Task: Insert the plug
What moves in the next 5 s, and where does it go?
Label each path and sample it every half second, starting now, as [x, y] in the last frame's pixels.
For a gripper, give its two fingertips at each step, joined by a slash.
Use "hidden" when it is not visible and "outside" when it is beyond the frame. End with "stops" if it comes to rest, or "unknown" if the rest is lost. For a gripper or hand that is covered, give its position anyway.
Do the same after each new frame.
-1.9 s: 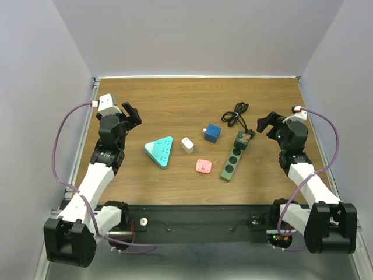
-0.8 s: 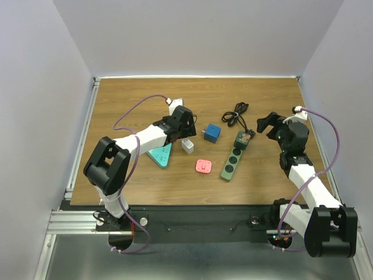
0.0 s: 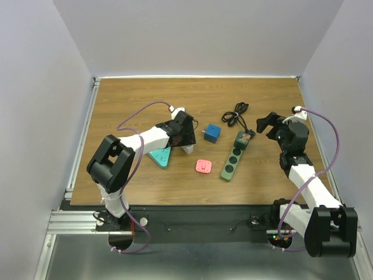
white plug adapter: [187, 146] [190, 149] [201, 115] [206, 111] [208, 114] [208, 115] [208, 116] [210, 115] [205, 122] [193, 133] [187, 136]
robot's left gripper: [181, 143]/[193, 142] [188, 143]/[195, 142] [197, 105]/[202, 104] [200, 106]/[204, 106] [204, 106]/[206, 107] [204, 108]/[206, 109] [205, 108]/[206, 110] [187, 110]/[197, 111] [149, 135]/[163, 128] [141, 144]/[155, 136] [142, 150]/[154, 143]
robot's right gripper: [257, 119]/[274, 124] [252, 113]/[268, 116] [220, 106]/[229, 109] [215, 105]/[218, 105] [210, 115]/[210, 111] [207, 118]/[206, 114] [207, 116]/[206, 114] [209, 115]/[210, 112] [208, 120]/[211, 117] [188, 136]/[192, 132] [177, 139]/[180, 134]

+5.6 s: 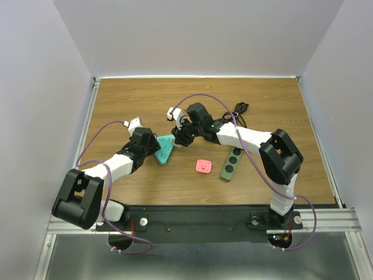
white plug adapter: [178, 141] [177, 136] [177, 136] [177, 136] [178, 136] [178, 136] [178, 137] [178, 137] [177, 137] [176, 133] [175, 130]
teal triangular power strip: [163, 148] [165, 146] [165, 146] [165, 146] [166, 145] [166, 145] [166, 145] [166, 145] [166, 145] [166, 143] [166, 141]
robot's left gripper: [149, 147]/[158, 143] [153, 143]/[160, 141] [153, 143]/[160, 141] [153, 143]/[160, 141] stops

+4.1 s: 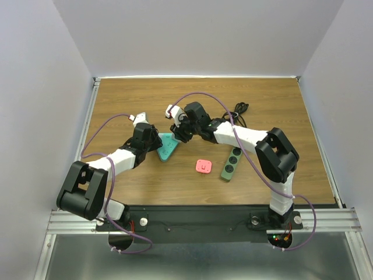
white plug adapter: [177, 136] [176, 133] [174, 130] [173, 127] [174, 127] [174, 128] [175, 128] [176, 128] stops
robot's left gripper: [154, 142]/[161, 140] [154, 142]/[161, 140] [154, 140]/[161, 138] [154, 137]/[160, 135] [154, 137]/[160, 135] [154, 137]/[160, 135] [154, 137]/[160, 135] [154, 137]/[161, 135] [156, 141]/[166, 139] [155, 138]/[167, 136] [172, 143]/[183, 143]
robot's right gripper: [174, 138]/[177, 132] [174, 138]/[177, 132] [172, 135]/[175, 129] [169, 131]/[171, 125] [170, 132]/[172, 126] [172, 133]/[175, 128] [173, 134]/[175, 129] [172, 133]/[175, 127] [177, 145]/[184, 136] [186, 138]/[199, 128] [208, 135]/[223, 126]

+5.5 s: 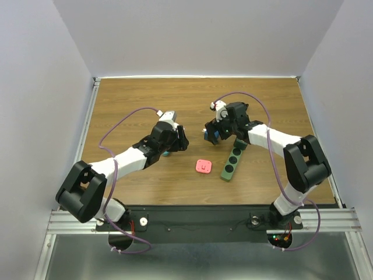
blue cube adapter: [212, 133] [212, 133] [210, 134] [204, 136] [202, 145] [204, 148] [205, 150] [205, 155] [200, 155] [194, 147] [194, 147]
robot's left gripper: [177, 142]/[188, 142] [178, 141]/[189, 142] [179, 140]/[190, 143] [181, 137]/[192, 144] [189, 142]/[197, 152] [196, 144]/[203, 154] [200, 147]/[204, 155] [198, 154]/[202, 159] [193, 156]/[199, 157] [188, 150]/[191, 148] [190, 151]/[191, 146]
robot's right gripper: [207, 139]/[220, 129] [206, 138]/[217, 127] [206, 139]/[214, 131] [202, 139]/[208, 133] [202, 147]/[202, 144] [204, 151]/[203, 146] [206, 153]/[205, 149] [204, 151]/[204, 146] [203, 143]/[207, 136] [206, 141]/[211, 126] [198, 143]/[204, 125]

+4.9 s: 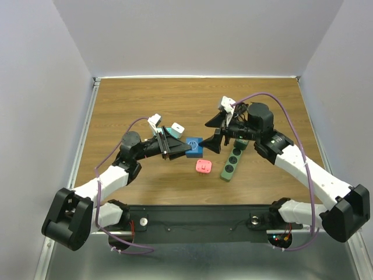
blue cube adapter: [194, 147] [195, 147] [195, 148] [195, 146] [194, 145] [193, 144] [188, 141] [178, 134] [173, 137] [173, 139] [173, 140]
robot's left gripper: [189, 151]/[191, 146] [190, 150]/[190, 145] [190, 150]/[190, 144] [190, 150]/[190, 143] [190, 149]/[189, 142] [190, 149]/[189, 142] [180, 142]/[182, 135] [148, 133]/[157, 127] [149, 138]/[158, 132] [155, 139]/[161, 135] [157, 138]/[162, 134]
robot's right gripper: [198, 144]/[203, 126] [199, 149]/[203, 128] [198, 153]/[201, 133] [197, 158]/[200, 137] [192, 160]/[194, 141] [190, 153]/[192, 138] [185, 148]/[190, 135] [178, 136]/[185, 127] [169, 140]/[176, 133] [168, 142]/[175, 136] [168, 144]/[175, 137]

